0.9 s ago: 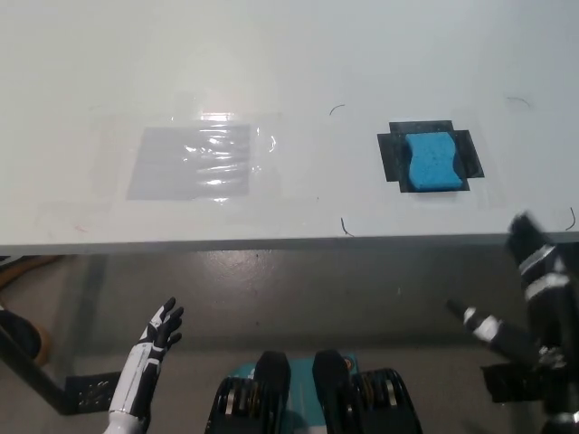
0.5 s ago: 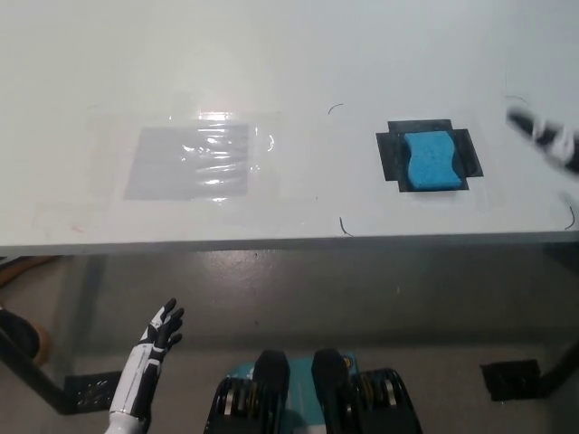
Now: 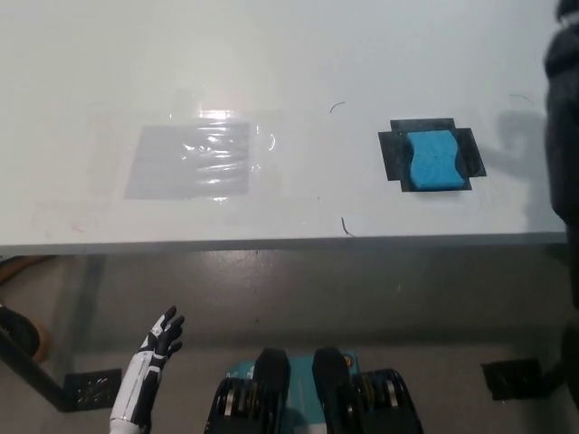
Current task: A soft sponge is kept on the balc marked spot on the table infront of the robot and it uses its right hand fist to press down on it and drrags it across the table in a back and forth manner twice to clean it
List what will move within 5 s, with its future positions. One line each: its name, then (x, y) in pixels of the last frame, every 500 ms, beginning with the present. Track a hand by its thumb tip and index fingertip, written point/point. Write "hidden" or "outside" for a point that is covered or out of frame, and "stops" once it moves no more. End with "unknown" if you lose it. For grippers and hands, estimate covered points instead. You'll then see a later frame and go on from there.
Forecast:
blue sponge: (434, 161) (434, 161) (434, 161) (436, 167) (407, 169) (328, 187) (327, 184) (533, 172) hidden hidden (451, 167)
right hand: outside (389, 0)/(430, 0) (379, 121)/(408, 108) (396, 143)/(412, 124) (358, 138)/(383, 131) (271, 165)/(296, 159) (270, 163)/(298, 156) (489, 133)/(518, 123) outside outside (424, 136)/(449, 135)

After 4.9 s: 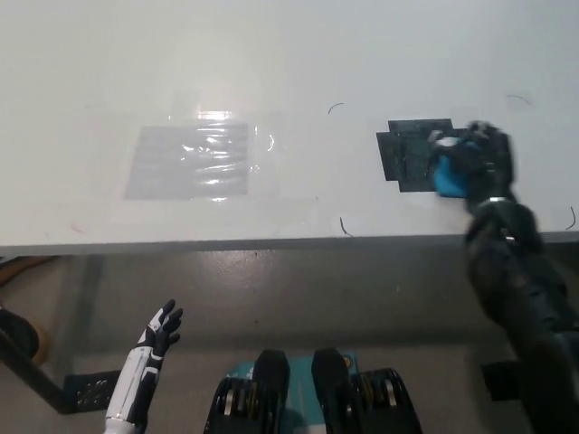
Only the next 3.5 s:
blue sponge: (458, 167) (426, 168) (439, 166) (439, 166) (434, 166) (432, 166) (439, 166) (439, 166)
left hand: (163, 328)/(172, 300) (163, 326)/(173, 298) (164, 331)/(173, 303) (164, 338)/(174, 310) (169, 335)/(179, 307) (171, 330)/(181, 303) (159, 323)/(170, 295) (146, 318)/(157, 289)
right hand: (432, 136)/(456, 137) (396, 137)/(419, 128) (415, 103)/(433, 95) (448, 82)/(489, 68) (441, 243)/(489, 196) (434, 369)/(485, 296) (427, 361)/(469, 285) (425, 364)/(468, 288)

